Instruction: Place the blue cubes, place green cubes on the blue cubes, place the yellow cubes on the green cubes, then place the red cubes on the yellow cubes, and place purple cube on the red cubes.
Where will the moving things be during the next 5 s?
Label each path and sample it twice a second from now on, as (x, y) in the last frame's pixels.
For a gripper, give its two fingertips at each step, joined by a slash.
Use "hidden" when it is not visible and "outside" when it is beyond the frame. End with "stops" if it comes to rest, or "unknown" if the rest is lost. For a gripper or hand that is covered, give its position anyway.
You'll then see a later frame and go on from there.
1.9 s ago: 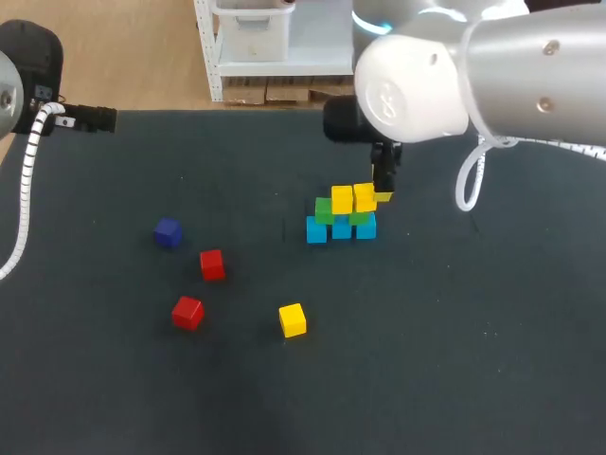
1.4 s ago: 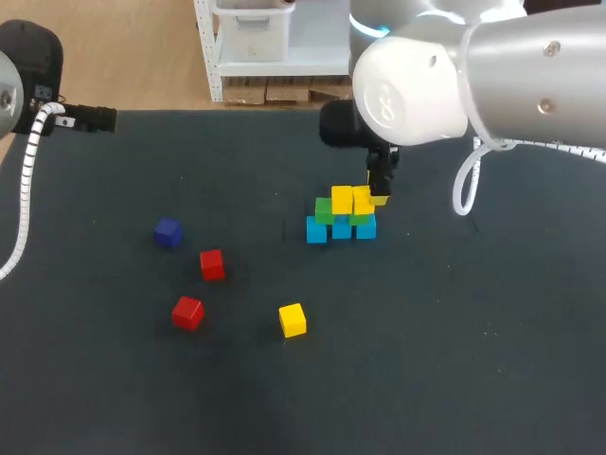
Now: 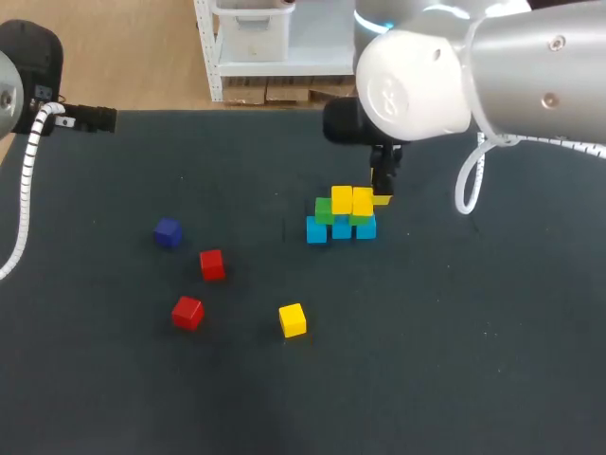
robot's left gripper: (45, 109)/(107, 122) (45, 109)/(107, 122) (45, 109)/(107, 122) (45, 109)/(107, 122) (45, 109)/(107, 122) (45, 109)/(107, 122) (45, 109)/(107, 122) (47, 105)/(110, 118) (104, 120)/(155, 163) (180, 208)/(210, 268) (233, 239)/(250, 296)
robot's right gripper: (381, 202)/(379, 186) (381, 204)/(379, 181) (383, 206)/(382, 171) (401, 169)/(407, 147) (439, 136)/(463, 99) (460, 121)/(492, 87) (465, 120)/(500, 87) stops

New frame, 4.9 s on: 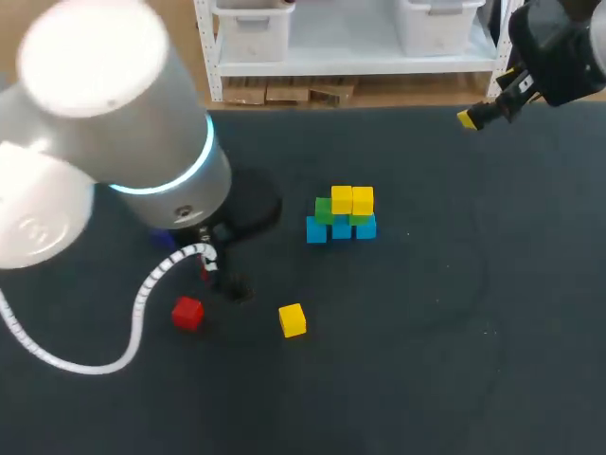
yellow cube: (293, 320) (293, 320) (293, 320) (293, 320) (293, 320) (293, 320) (293, 320) (293, 320) (277, 279) (281, 217) (299, 200)
robot's left gripper: (222, 234)/(240, 291) (261, 239)/(275, 294) (265, 239)/(282, 294) (265, 235)/(283, 291) (281, 272)/(293, 326) (297, 288)/(312, 337) (284, 298)/(301, 349) (284, 306)/(291, 330) (270, 275)/(273, 293) (273, 196)/(275, 213) (302, 189)/(301, 203)

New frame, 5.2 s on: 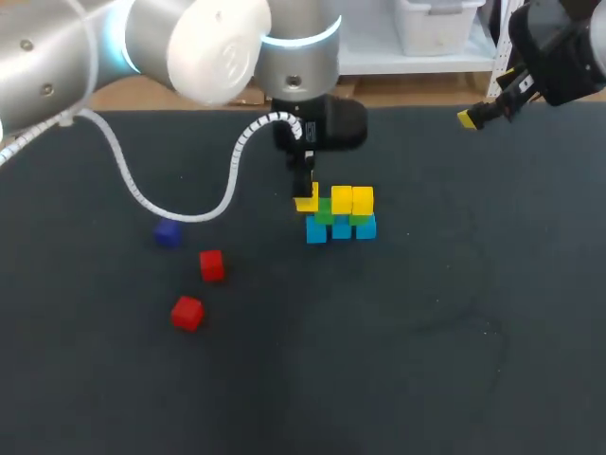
yellow cube: (307, 197) (312, 198) (320, 200) stops
robot's left gripper: (305, 186)/(304, 200) (310, 188)/(310, 201) (319, 190)/(319, 203) (318, 191)/(317, 204) (319, 187)/(319, 200) (319, 189)/(318, 202) (320, 180)/(319, 209) (296, 169)/(305, 209) (249, 209)/(269, 252) (198, 265)/(235, 305) (153, 309)/(199, 342)

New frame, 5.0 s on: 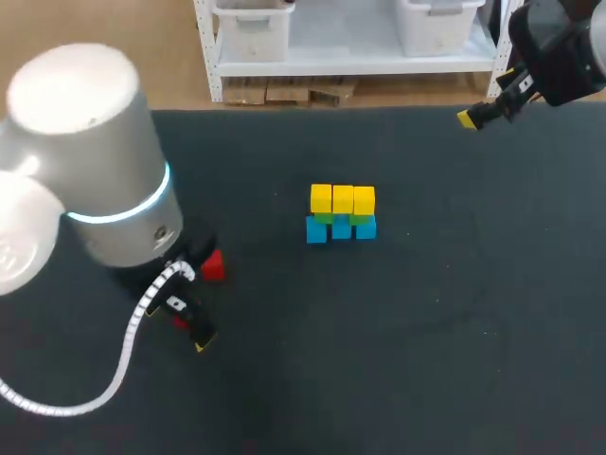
red cube: (187, 314) (187, 314) (195, 317) (204, 318) (208, 315) (208, 315) (205, 314) (199, 313) (199, 309) (211, 289) (249, 244)
robot's left gripper: (153, 309)/(199, 342) (158, 306)/(203, 337) (178, 313)/(203, 329) (189, 322)/(193, 325) (176, 312)/(213, 337) (190, 312)/(244, 334) (178, 313)/(231, 330) (176, 315)/(214, 325) (186, 315)/(206, 320) (196, 282)/(212, 295) (219, 213)/(227, 231)

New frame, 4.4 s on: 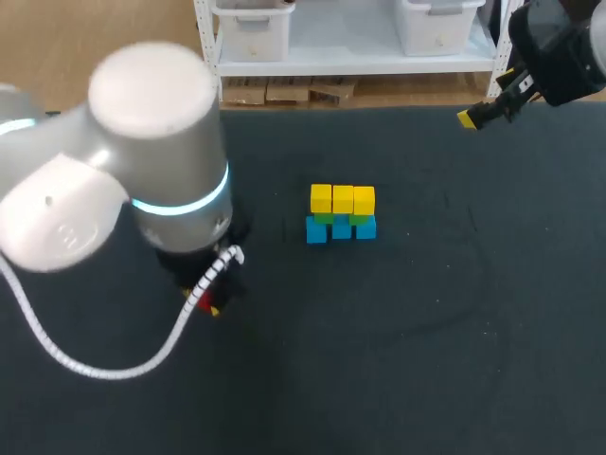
red cube: (204, 298) (241, 253) (279, 208) (314, 173) (324, 176) (323, 178) (325, 178) stops
robot's left gripper: (196, 297)/(213, 308) (208, 223)/(218, 240) (260, 181)/(264, 199) (307, 165)/(309, 181) (314, 168)/(316, 182) (316, 171)/(316, 185) (318, 169)/(319, 184) stops

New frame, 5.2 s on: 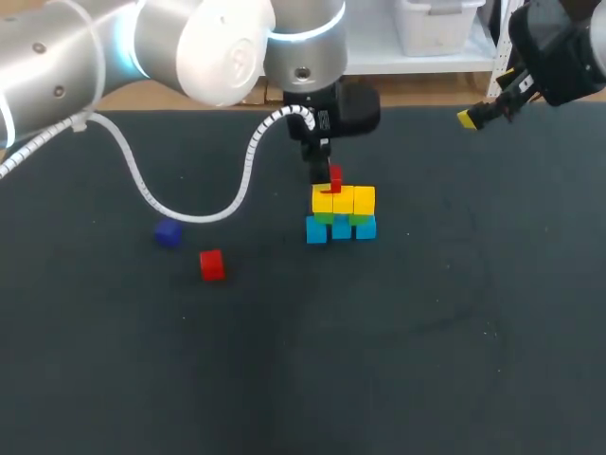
robot's left gripper: (324, 171)/(324, 186) (325, 176)/(324, 191) (326, 172)/(325, 197) (326, 159)/(326, 203) (328, 163)/(328, 199) (328, 164)/(328, 198) (328, 168)/(328, 193) stops

